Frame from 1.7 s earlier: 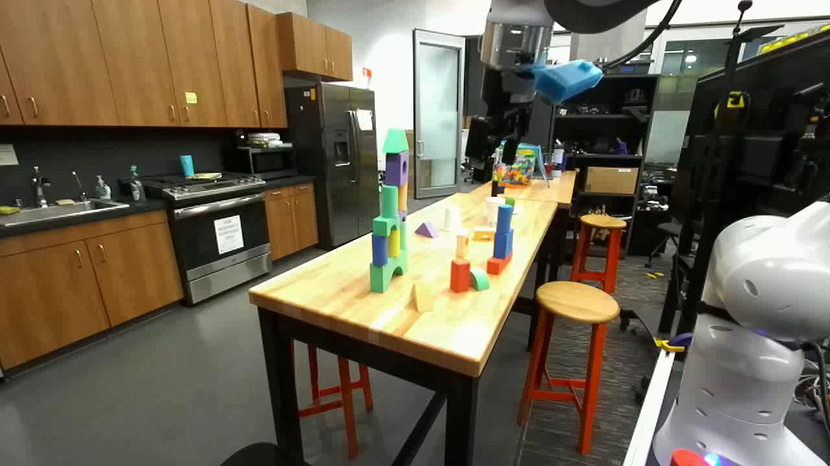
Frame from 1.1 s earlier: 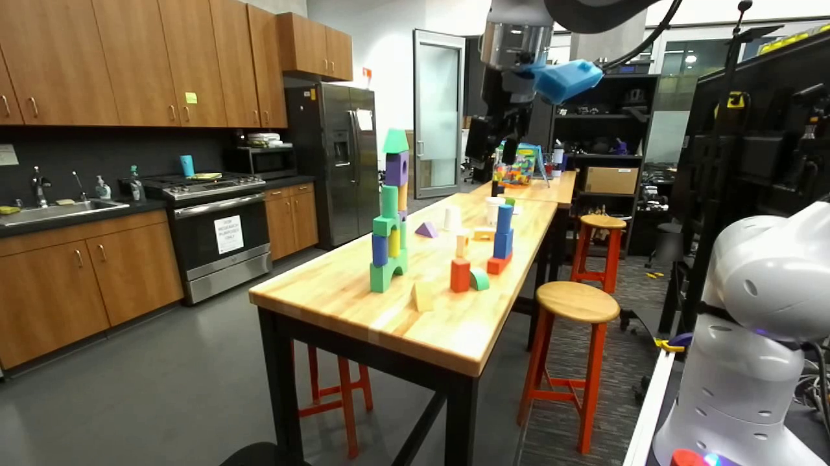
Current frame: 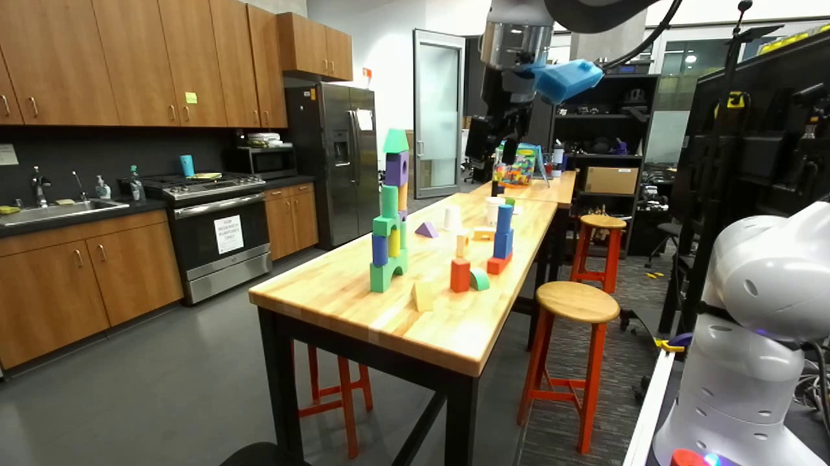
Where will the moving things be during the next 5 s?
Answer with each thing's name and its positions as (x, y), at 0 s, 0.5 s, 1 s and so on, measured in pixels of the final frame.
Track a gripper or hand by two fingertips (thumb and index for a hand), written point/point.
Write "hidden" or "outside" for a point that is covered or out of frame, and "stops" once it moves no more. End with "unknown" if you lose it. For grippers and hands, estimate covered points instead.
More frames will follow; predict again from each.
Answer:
gripper: (504, 167)/(477, 184) (504, 167)/(477, 184) (501, 167)/(475, 183) (500, 168)/(474, 184) (507, 171)/(482, 188) (507, 171)/(482, 188) (507, 171)/(482, 188) (505, 191)/(482, 210) (509, 198)/(485, 217) (517, 206)/(496, 226) (523, 204)/(515, 226)

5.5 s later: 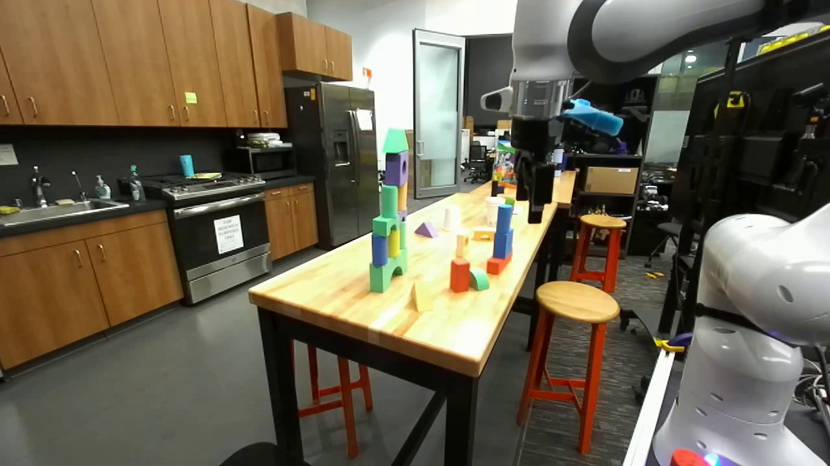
gripper: (520, 204)/(531, 225) (519, 202)/(533, 222) (519, 202)/(533, 222) (519, 202)/(533, 222) (519, 202)/(533, 222) (519, 204)/(534, 226) (508, 211)/(526, 232) (500, 224)/(519, 243) (492, 231)/(511, 250) (487, 237)/(508, 255) (490, 246)/(509, 263)

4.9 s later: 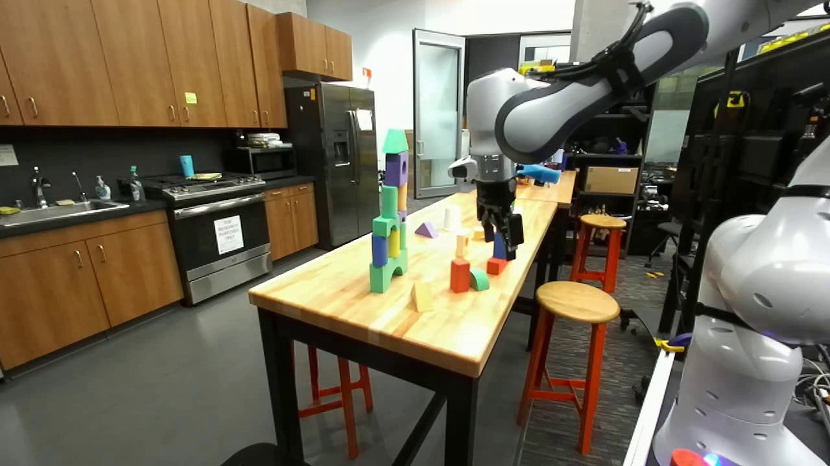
gripper: (489, 245)/(509, 262) (486, 245)/(502, 262) (472, 242)/(486, 259) (459, 246)/(481, 261) stops

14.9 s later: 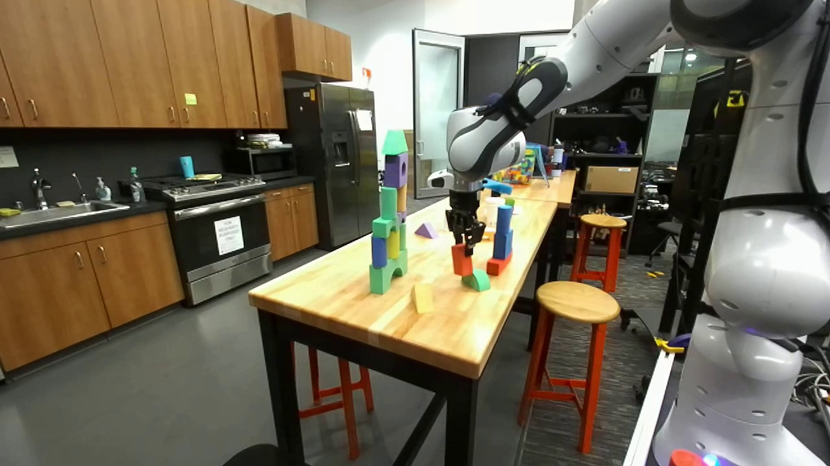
red rectangular block: (462, 260) (465, 240) (475, 212) (490, 174) (493, 167) (494, 165) (499, 159) (504, 153) (507, 151) stops
hand on the left: outside outside (423, 144)/(419, 148) (379, 166)/(375, 170) outside (197, 219)/(184, 217) outside outside outside outside outside
hand on the right: outside outside outside (445, 194)/(447, 199) outside (340, 242)/(344, 249) outside outside outside outside outside
gripper: (459, 251)/(468, 257) (462, 233)/(472, 239) (472, 203)/(483, 209) (489, 159)/(501, 166) (489, 159)/(501, 166) (489, 159)/(501, 166) (493, 148)/(504, 155) (500, 140)/(512, 147) (503, 144)/(516, 150) stops

